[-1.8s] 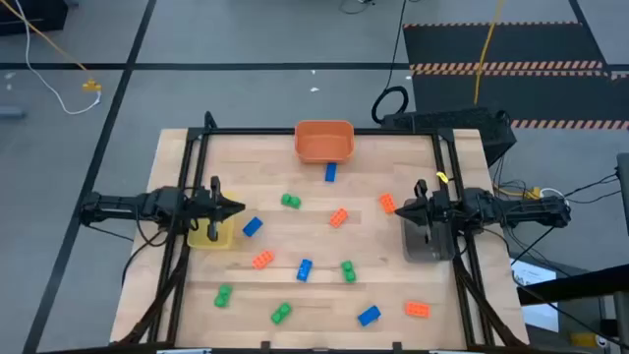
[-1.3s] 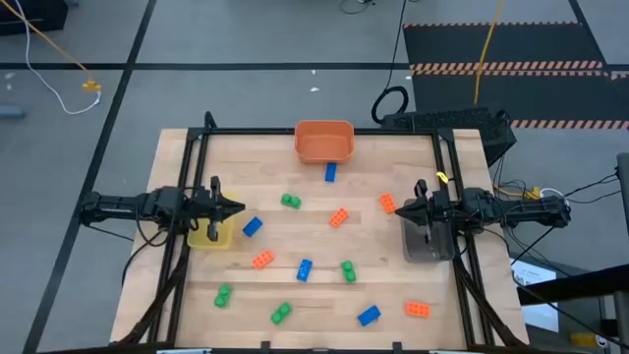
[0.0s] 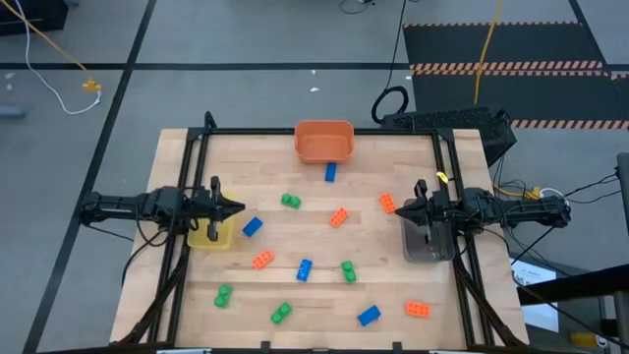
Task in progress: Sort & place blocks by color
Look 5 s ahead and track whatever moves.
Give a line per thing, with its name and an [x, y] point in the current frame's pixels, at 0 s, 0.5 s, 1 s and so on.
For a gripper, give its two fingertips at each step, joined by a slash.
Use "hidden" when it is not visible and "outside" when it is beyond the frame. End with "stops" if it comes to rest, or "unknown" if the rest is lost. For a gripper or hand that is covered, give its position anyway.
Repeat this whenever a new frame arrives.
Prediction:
robot's left gripper: [245, 206]/[245, 208] [245, 206]/[245, 208] [245, 206]/[245, 208] [245, 206]/[245, 208] [232, 190]/[232, 192] [231, 178]/[231, 180] [248, 170]/[254, 182] [262, 164]/[274, 172] [268, 159]/[279, 168] [275, 150]/[284, 162] [276, 151]/[284, 162]
robot's right gripper: [394, 214]/[394, 214] [394, 214]/[394, 214] [395, 213]/[395, 213] [397, 210]/[397, 210] [397, 210]/[397, 210] [399, 203]/[399, 202] [390, 186]/[393, 175] [355, 177]/[361, 168] [357, 182]/[364, 170] [382, 196]/[392, 188] [384, 201]/[395, 194]

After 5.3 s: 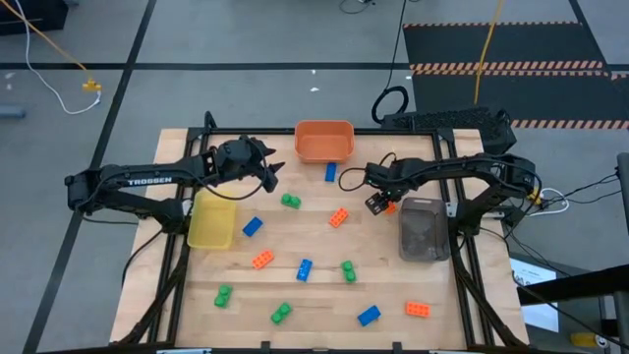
orange block: [387, 203] [391, 202] [399, 186] [425, 211] [424, 223] stops
robot's left gripper: [276, 150]/[285, 162] [277, 150]/[285, 162] [276, 151]/[284, 162] [276, 151]/[284, 162] [276, 151]/[284, 162] [276, 150]/[285, 162] [276, 156]/[284, 168] [289, 178]/[291, 192] [288, 190]/[288, 203] [289, 198]/[289, 211] [277, 180]/[279, 188]
robot's right gripper: [380, 202]/[390, 195] [379, 199]/[383, 194] [380, 188]/[383, 182] [415, 210]/[419, 204] [419, 219]/[428, 206] [380, 216]/[386, 199] [353, 205]/[357, 186] [346, 199]/[349, 180] [347, 199]/[349, 180] stops

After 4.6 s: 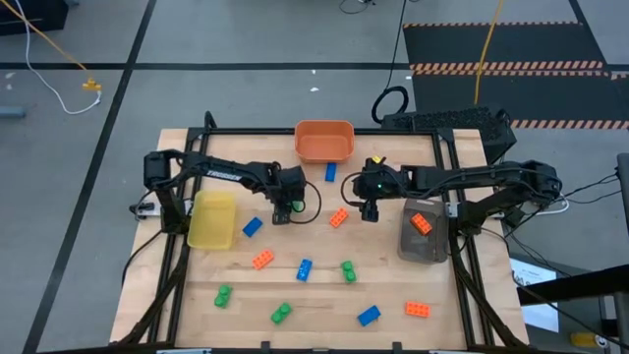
green block: [293, 204] hidden hidden hidden hidden [213, 207] stops
blue block: [253, 226] [253, 226] [253, 226] [253, 226] [253, 226] [253, 226] [253, 226] [253, 226] [253, 227] [258, 219] [285, 173]
robot's left gripper: [289, 197]/[289, 208] [266, 180]/[268, 188] [216, 192]/[221, 199] [210, 203]/[219, 217] [210, 201]/[223, 219] [236, 184]/[246, 200] [243, 199]/[251, 214] [249, 212]/[257, 227] [251, 214]/[260, 229] [258, 218]/[262, 228] [295, 157]/[298, 165]
robot's right gripper: [350, 200]/[352, 181] [351, 196]/[354, 177] [351, 196]/[354, 177] [351, 196]/[354, 177] [351, 195]/[354, 176] [346, 177]/[351, 159] [346, 175]/[352, 157] [348, 177]/[354, 159] stops

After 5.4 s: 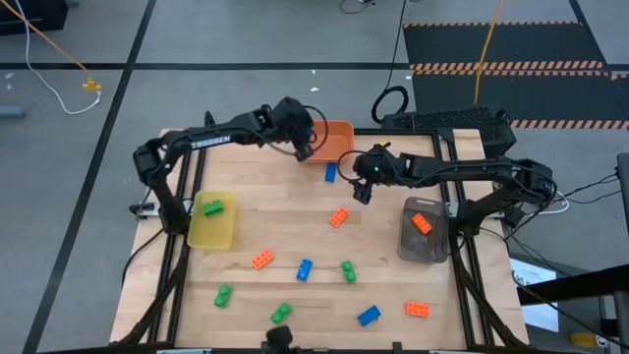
blue block: [307, 137] hidden [320, 148] stops
blue block: [330, 172] [330, 172] [330, 172] [330, 172] [330, 172] [330, 172] [330, 172] [330, 173] [330, 171] [328, 160] [327, 150]
robot's left gripper: [306, 128]/[310, 135] [305, 115]/[317, 132] [299, 126]/[310, 145] [303, 150]/[308, 165] [296, 160]/[299, 174] [294, 170]/[296, 184] [290, 175]/[291, 191] [287, 179]/[287, 196] stops
robot's right gripper: [348, 180]/[356, 164] [348, 180]/[355, 163] [348, 179]/[355, 162] [347, 172]/[357, 157] [339, 170]/[351, 158] [325, 169]/[338, 157] [324, 174]/[339, 169] [322, 168]/[338, 163] [325, 170]/[340, 167] [333, 178]/[343, 174] [325, 174]/[330, 169]

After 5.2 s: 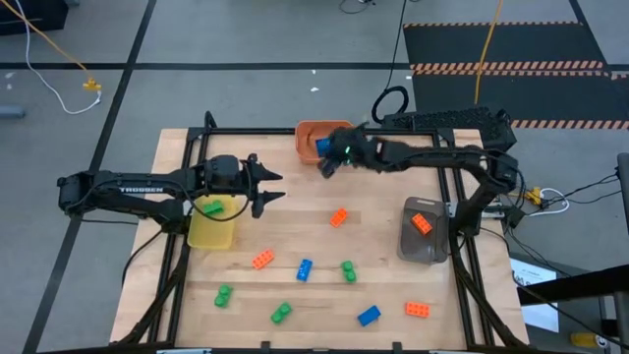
blue block: [326, 146] [337, 133] hidden [339, 146] stops
orange block: [339, 217] [339, 217] [339, 217] [339, 217] [339, 217] [339, 217] [344, 214] [380, 198] [406, 222] [411, 233] [408, 235]
robot's left gripper: [283, 178]/[285, 193] [283, 177]/[286, 193] [281, 180]/[283, 196] [281, 181]/[283, 196] [280, 178]/[284, 193] [280, 177]/[284, 192] [278, 179]/[282, 193] [278, 179]/[282, 194] [279, 178]/[283, 193] [279, 178]/[283, 193] [273, 209]/[277, 223]
robot's right gripper: [324, 147]/[329, 143] [330, 138]/[338, 133] [320, 149]/[333, 136] [337, 209]/[336, 188] [345, 225]/[340, 205] [338, 228]/[334, 208] [340, 222]/[339, 215] [385, 203]/[387, 196] [421, 223]/[424, 216] [421, 234]/[428, 217] [414, 230]/[423, 211]

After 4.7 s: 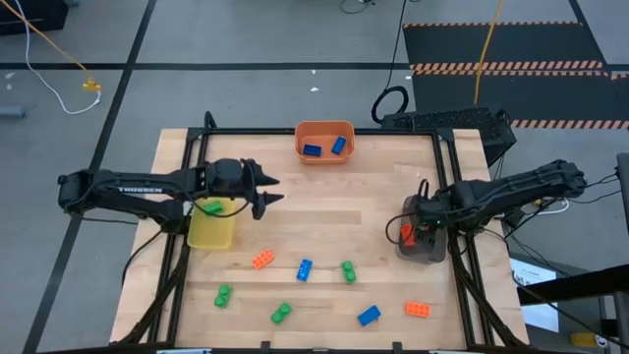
orange block: [262, 260] [262, 260] [263, 260] [263, 260] hidden [283, 256] [287, 255] hidden hidden [309, 233] [320, 223]
robot's left gripper: [280, 183]/[284, 197] [271, 229]/[276, 243] [257, 239]/[263, 253] [256, 242]/[262, 256] [259, 248]/[266, 268] [265, 252]/[266, 257] [280, 248]/[280, 253] [289, 234]/[287, 257] [290, 245]/[287, 258] [308, 229]/[307, 238] [320, 222]/[320, 231]
robot's right gripper: [418, 235]/[427, 216] [412, 231]/[420, 211] [406, 230]/[413, 210] [405, 230]/[412, 210] [405, 230]/[412, 210] [401, 229]/[409, 209] [399, 229]/[406, 209] [399, 229]/[406, 209] [397, 231]/[404, 212] [366, 234]/[364, 209] [347, 235]/[343, 211]

